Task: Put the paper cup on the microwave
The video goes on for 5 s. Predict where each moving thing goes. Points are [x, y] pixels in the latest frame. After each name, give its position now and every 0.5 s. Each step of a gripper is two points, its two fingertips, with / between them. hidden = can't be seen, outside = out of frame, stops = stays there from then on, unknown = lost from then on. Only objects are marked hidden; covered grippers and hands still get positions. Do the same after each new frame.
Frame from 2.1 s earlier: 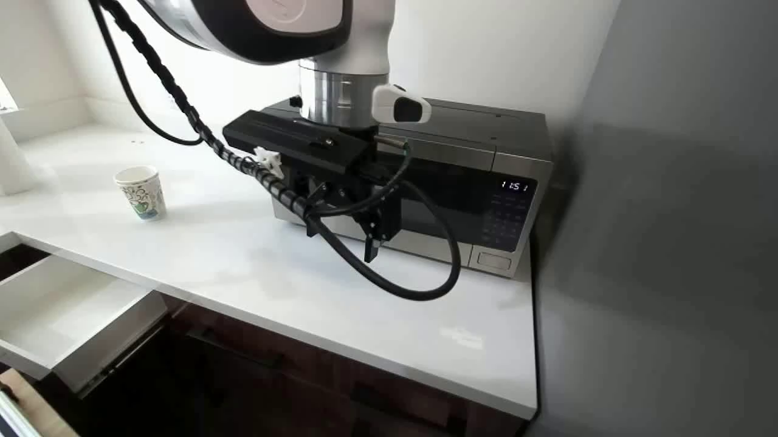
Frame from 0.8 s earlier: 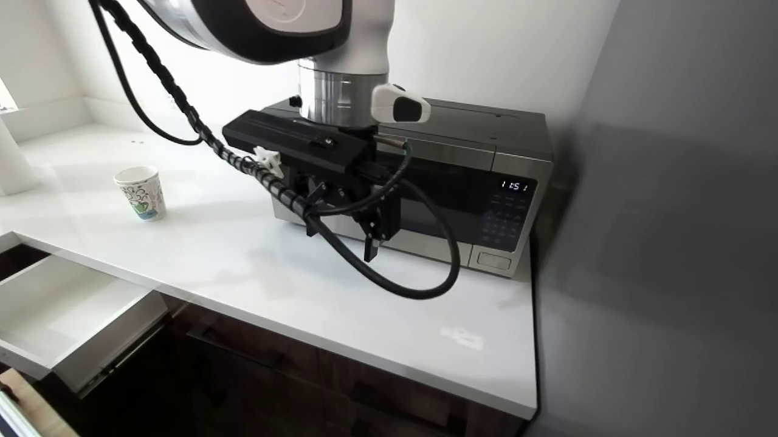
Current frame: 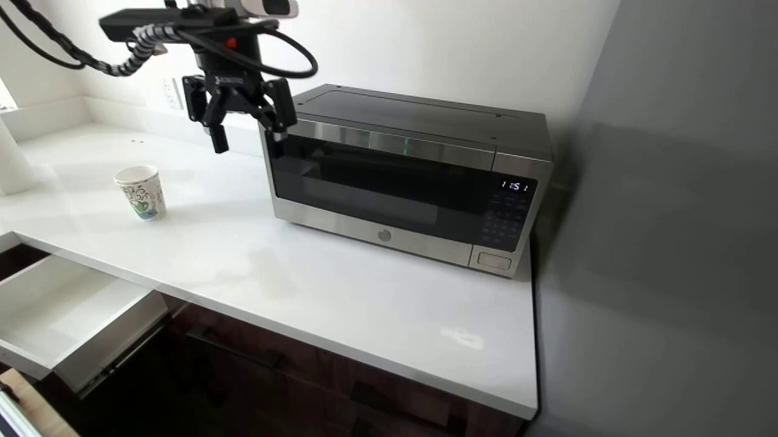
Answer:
gripper: [280, 159]/[228, 155] [277, 153]/[225, 151] [234, 59]/[182, 74] [221, 33]/[177, 47] [224, 40]/[184, 53] [183, 84]/[135, 88] [167, 122]/[118, 123] [171, 124]/[123, 124] [172, 147]/[126, 145] [172, 165]/[126, 163] [173, 169]/[131, 167]

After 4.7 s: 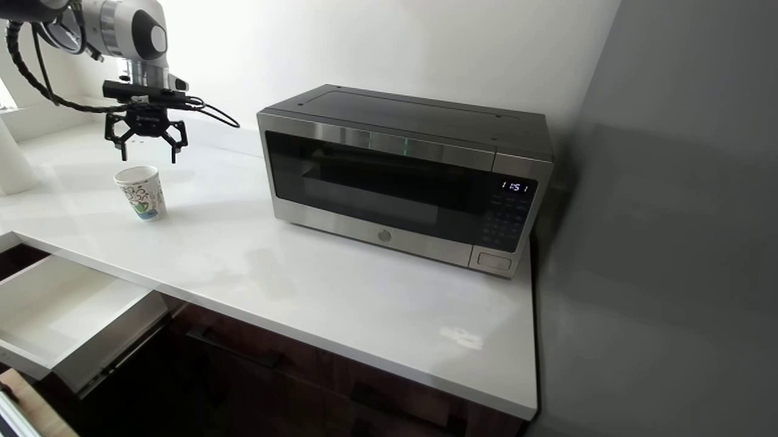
patterned paper cup: [142, 193] [142, 193] [137, 191] [135, 170] [136, 135] [145, 115] [180, 79] [212, 59] [250, 33] [280, 13] [281, 17]
gripper: [174, 163]/[129, 161] [171, 176]/[136, 174] [161, 182]/[153, 182] [150, 167]/[148, 167] [156, 126]/[153, 126] [152, 116]/[150, 116] [195, 64]/[193, 64] [227, 43]/[226, 42] outside outside outside

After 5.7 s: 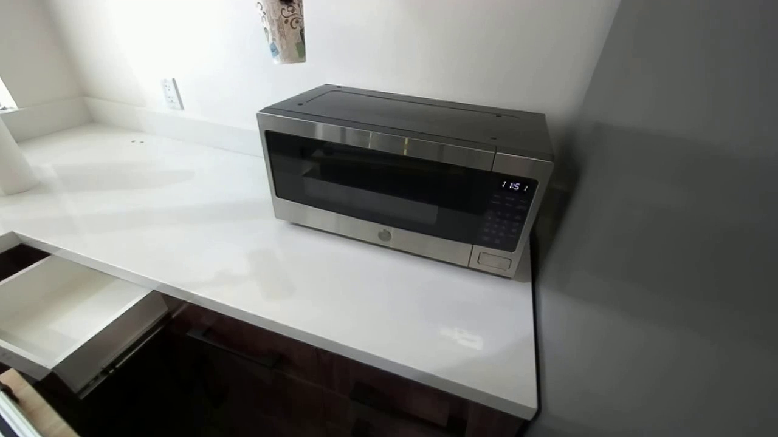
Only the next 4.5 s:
patterned paper cup: [282, 23] [289, 39] [296, 56] [304, 64] [313, 57] [318, 57] [322, 62] [324, 69] stops
gripper: [289, 4]/[288, 4] [300, 5]/[299, 5] [305, 49]/[304, 49] [309, 54]/[309, 54] [313, 44]/[313, 43] [319, 44]/[319, 43] [318, 49]/[319, 49] [321, 55]/[321, 55] [318, 51]/[325, 47] outside

